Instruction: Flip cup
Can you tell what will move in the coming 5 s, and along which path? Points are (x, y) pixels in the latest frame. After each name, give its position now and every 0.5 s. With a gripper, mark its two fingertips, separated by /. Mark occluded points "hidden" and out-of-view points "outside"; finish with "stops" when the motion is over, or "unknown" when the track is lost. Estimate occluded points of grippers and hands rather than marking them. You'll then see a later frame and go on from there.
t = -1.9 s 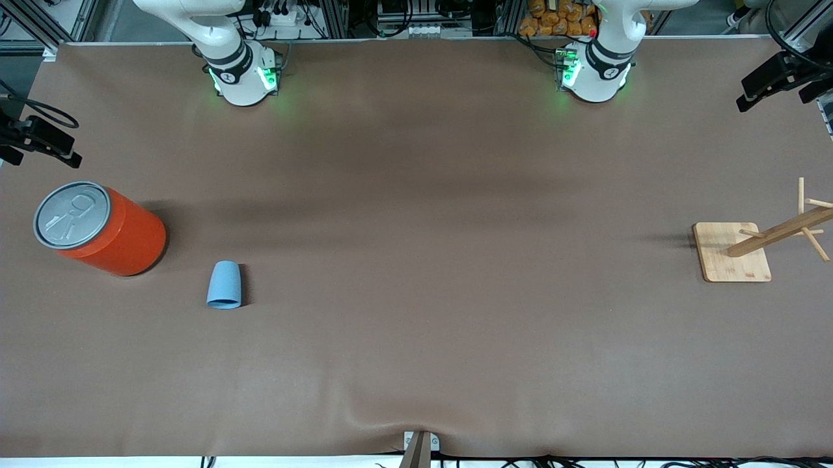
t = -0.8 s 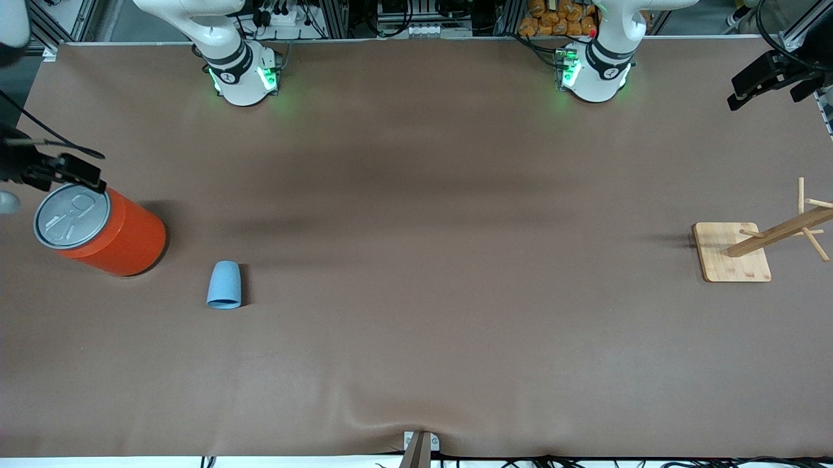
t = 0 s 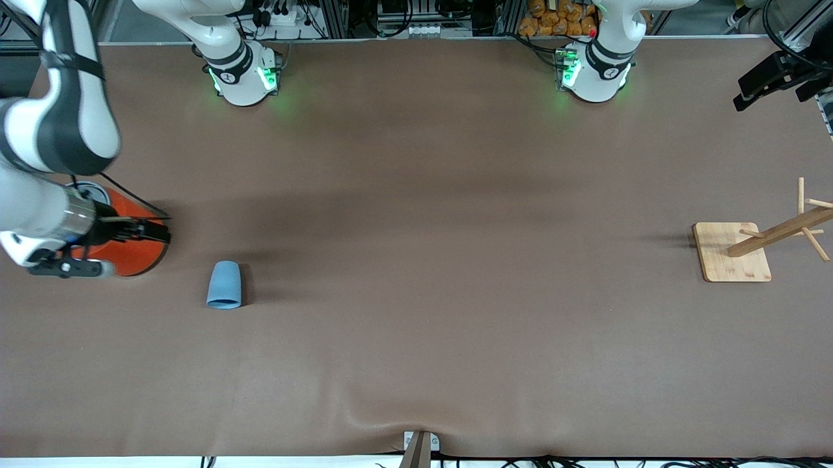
light blue cup: (225, 285) (225, 285) (225, 285) (225, 285) (225, 285) (225, 285) (233, 283) (251, 280) (307, 271) (376, 252) (419, 225)
robot's right gripper: (125, 238)/(166, 239) (156, 253)/(194, 254) (186, 261)/(221, 261) (200, 271)/(234, 269) (200, 279)/(235, 275) (203, 281)/(237, 278) (211, 281)/(238, 278) (223, 276)/(250, 272) (289, 270)/(316, 259) (351, 251)/(373, 231) (402, 231)/(414, 206)

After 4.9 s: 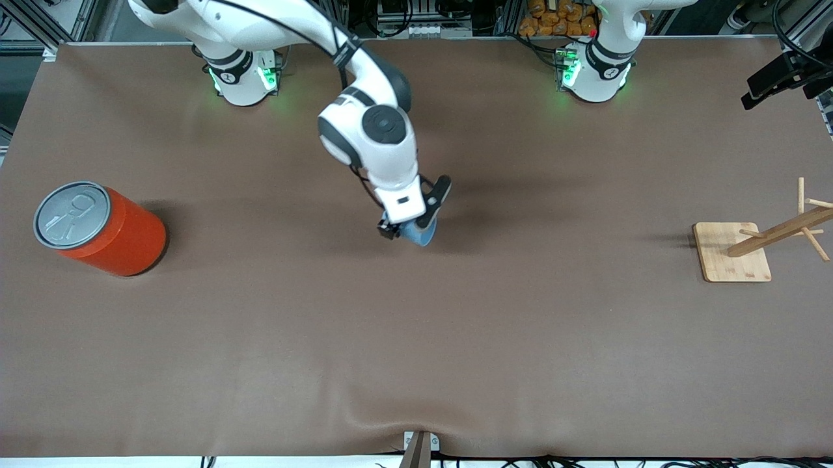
light blue cup: (416, 227) (431, 214) (442, 203) (445, 202) (444, 207) (444, 216) stops
robot's left gripper: (746, 105)/(803, 94) (726, 111)/(779, 104) (646, 162)/(681, 160) (562, 192)/(593, 189) (537, 203)/(563, 196) (512, 218)/(532, 209) (492, 229)/(507, 221) (487, 229)/(501, 224) (484, 229)/(496, 225) (475, 229)/(484, 226) (471, 227)/(480, 224)
robot's right gripper: (396, 234)/(410, 210) (423, 225)/(426, 201) (438, 214)/(439, 191) (439, 212)/(440, 190) (439, 218)/(441, 189) (424, 207)/(433, 174) (314, 234)/(341, 198) (179, 259)/(218, 228) (116, 230)/(166, 210) (70, 194)/(123, 196) (43, 179)/(95, 182)

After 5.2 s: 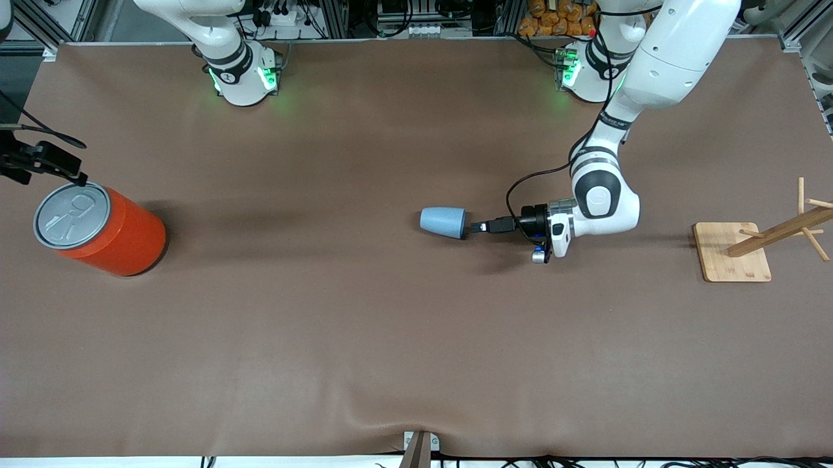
light blue cup: (444, 222) (444, 222) (444, 222) (445, 225) (447, 230) (465, 237) (495, 241) (546, 234) (611, 228) (656, 236) (647, 244)
robot's left gripper: (470, 228)/(479, 226) (464, 230)/(471, 227) (450, 229)/(457, 227) (441, 226)/(448, 225) (440, 227)/(441, 227) (464, 244)/(464, 244) (490, 245)/(491, 244) (523, 235)/(524, 235) (606, 227)/(608, 226) (644, 240)/(646, 240) (635, 247)/(637, 247)
robot's right gripper: (30, 180)/(82, 182) outside/(53, 187) outside/(47, 188) outside/(48, 189) outside/(52, 187) (8, 188)/(66, 186) (3, 187)/(60, 186) (1, 185)/(58, 183) (7, 182)/(63, 183) stops

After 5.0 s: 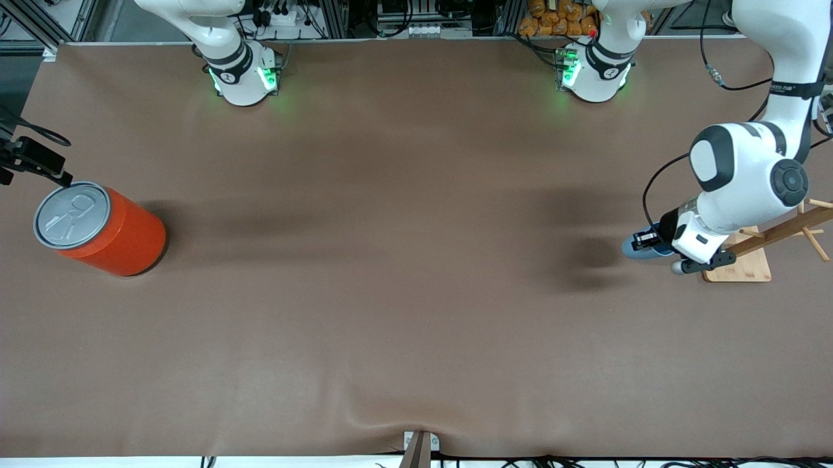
robot's left gripper: (635, 247)/(637, 247) (627, 251)/(629, 250) (629, 252)/(631, 251) (627, 251)/(629, 250) (623, 256)/(625, 255) (622, 261)/(644, 253) (651, 241)/(690, 226) (685, 208)/(730, 190) (702, 177)/(752, 161) (693, 178)/(743, 164) (723, 173)/(779, 163)

